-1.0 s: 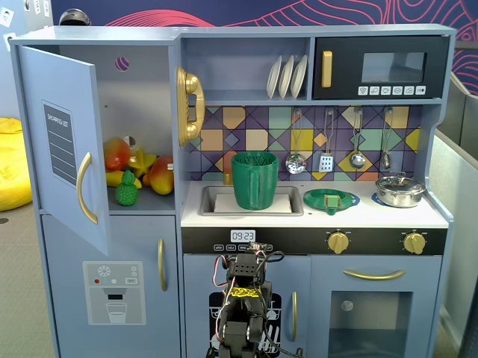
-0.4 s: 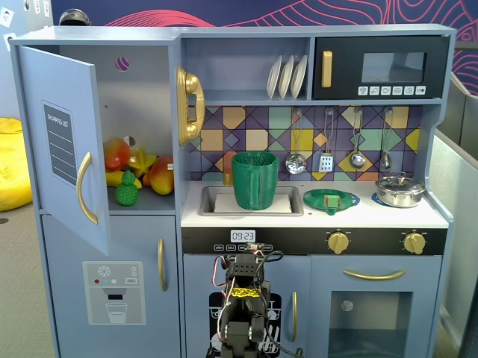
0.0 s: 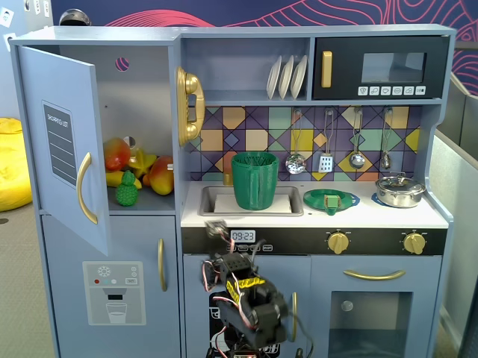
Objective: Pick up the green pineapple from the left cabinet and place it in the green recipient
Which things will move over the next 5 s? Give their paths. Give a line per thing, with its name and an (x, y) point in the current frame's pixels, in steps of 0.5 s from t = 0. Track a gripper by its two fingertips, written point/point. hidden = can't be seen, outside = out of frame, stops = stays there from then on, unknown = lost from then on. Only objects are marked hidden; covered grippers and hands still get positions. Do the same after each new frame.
green toy pineapple: (126, 189) (126, 189) (126, 189) (126, 189) (126, 189) (126, 189) (126, 187) (126, 187) (160, 181) hidden (257, 135)
gripper: (215, 279)/(215, 278) (167, 206)/(166, 193) (152, 189)/(151, 168) (143, 185)/(140, 165) (142, 185)/(139, 168) (137, 183)/(134, 166) (131, 181)/(129, 171) (116, 185)/(113, 180) (186, 169)/(181, 164) (260, 137)/(259, 130) (267, 128)/(266, 121)

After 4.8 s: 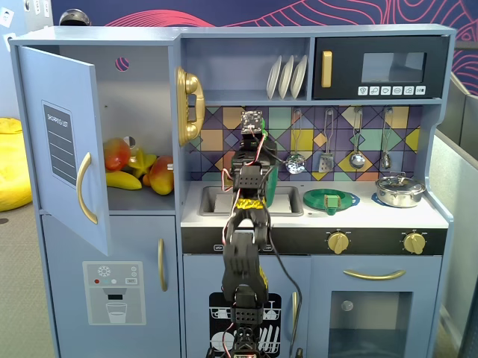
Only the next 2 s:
gripper: (264, 130)/(264, 123) (262, 127)/(261, 120) (261, 128)/(260, 106) (257, 173)/(255, 149) (260, 276)/(261, 266)

